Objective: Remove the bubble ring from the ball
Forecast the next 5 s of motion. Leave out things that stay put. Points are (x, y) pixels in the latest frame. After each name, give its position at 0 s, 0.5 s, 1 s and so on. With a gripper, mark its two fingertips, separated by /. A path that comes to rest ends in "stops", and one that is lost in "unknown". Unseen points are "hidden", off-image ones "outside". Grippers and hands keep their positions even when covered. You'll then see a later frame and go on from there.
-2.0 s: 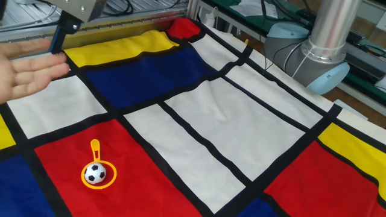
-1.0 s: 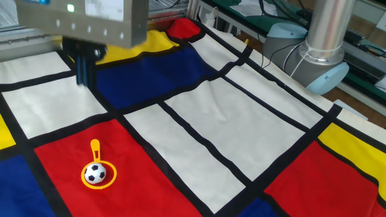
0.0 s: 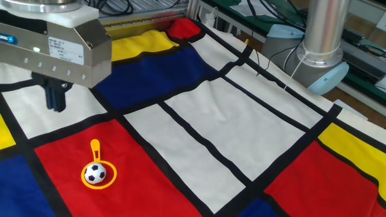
gripper: (59, 106)/(55, 105) (66, 95)/(62, 94) (68, 87)/(64, 86) (68, 91)/(64, 90) (56, 94)/(52, 93) (46, 95)/(42, 94) (37, 102)/(33, 100) (56, 130)/(42, 127) (86, 141)/(59, 139) (85, 149)/(72, 148) (87, 148)/(74, 147)

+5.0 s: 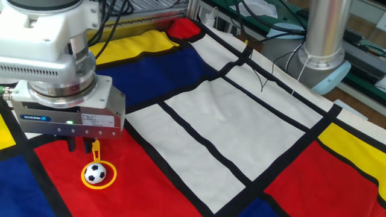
gripper: (87, 148)/(74, 147) (78, 150)/(64, 149) (80, 152)/(67, 151) (94, 150)/(81, 149) (98, 152)/(86, 151) (99, 152)/(87, 152) (101, 152)/(89, 152) (103, 152)/(90, 152) (103, 152)/(91, 152) (104, 152)/(91, 152) (100, 152)/(96, 152)

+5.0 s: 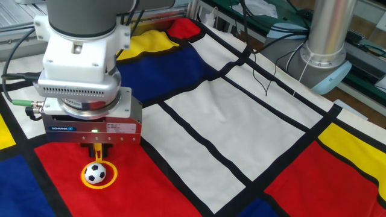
yellow bubble ring: (99, 165) (98, 166) (97, 166) (94, 165) (85, 154) (79, 143) (78, 129) (75, 120) (68, 123) (68, 128) (66, 131)
gripper: (100, 152)/(96, 152) (101, 152)/(97, 152) (101, 151)/(97, 151) (98, 150)/(94, 150) (92, 143)/(88, 142) (82, 127)/(78, 127) (85, 114)/(81, 113) (84, 110)/(81, 109) (76, 116)/(73, 114) (83, 120)/(80, 119) (85, 120)/(82, 118)

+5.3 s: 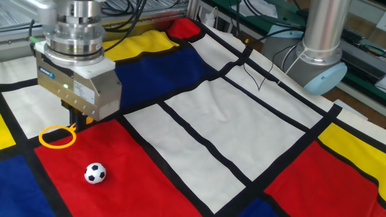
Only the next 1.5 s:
yellow bubble ring: (65, 132) (65, 142) (65, 147) (65, 147)
gripper: (79, 125)/(77, 123) (83, 132)/(67, 122) (83, 127)/(67, 117) (86, 107)/(84, 105)

